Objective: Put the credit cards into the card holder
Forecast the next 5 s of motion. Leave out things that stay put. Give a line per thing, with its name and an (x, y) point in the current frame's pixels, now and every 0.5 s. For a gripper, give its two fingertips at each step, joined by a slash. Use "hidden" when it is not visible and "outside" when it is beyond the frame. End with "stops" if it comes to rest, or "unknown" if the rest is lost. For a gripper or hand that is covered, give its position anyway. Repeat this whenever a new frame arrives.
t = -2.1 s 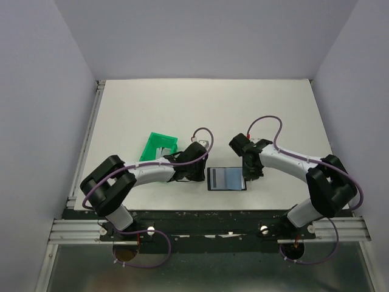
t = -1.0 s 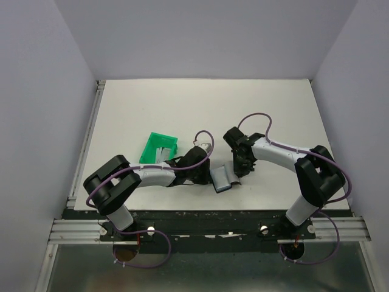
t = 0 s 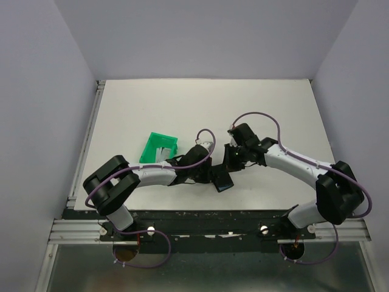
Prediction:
black card holder: (222, 178) (222, 178) (222, 178) (222, 178) (222, 178) (222, 177) (236, 170) (254, 167) (249, 176) (241, 175) (241, 175)
robot's left gripper: (215, 181)/(215, 181) (206, 187)/(206, 187) (201, 183)/(201, 183) (218, 167)/(218, 167) (214, 180)/(214, 180) (215, 182)/(215, 182) (211, 177)/(211, 177) (202, 164)/(202, 164) (191, 164)/(191, 164) (190, 166)/(190, 166) (208, 167)/(208, 167)
robot's right gripper: (221, 171)/(221, 171) (218, 161)/(227, 161) (227, 165)/(239, 166) (224, 171)/(234, 173) (223, 173)/(233, 176) (222, 176)/(228, 178) (237, 165)/(237, 165) (259, 164)/(259, 164) (244, 170)/(248, 169) (233, 164)/(239, 164) (260, 171)/(265, 172)

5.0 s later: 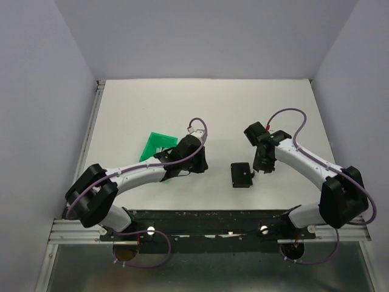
black card holder: (241, 175) (241, 175) (230, 176) (224, 177) stops
robot's left gripper: (208, 167)/(208, 167) (214, 171)/(214, 171) (216, 173)/(216, 173) (212, 176)/(212, 176) stops
robot's right gripper: (260, 170)/(265, 172) (255, 173)/(258, 174) (243, 170)/(246, 170) (231, 171)/(233, 171) (233, 167)/(235, 167) (230, 170)/(233, 171) (227, 171)/(229, 171) (225, 171)/(227, 172) stops

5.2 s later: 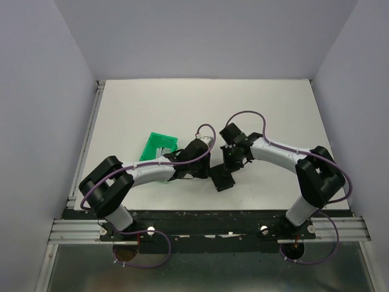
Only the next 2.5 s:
robot's left gripper: (212, 175)/(212, 175) (212, 175)/(212, 175) (211, 173)/(211, 173) (195, 150)/(199, 151) (160, 159)/(179, 157) (149, 168)/(169, 164)
robot's right gripper: (225, 173)/(225, 173) (225, 173)/(225, 173) (228, 172)/(229, 172) (240, 154)/(252, 155) (249, 169)/(267, 171) (250, 172)/(269, 175)

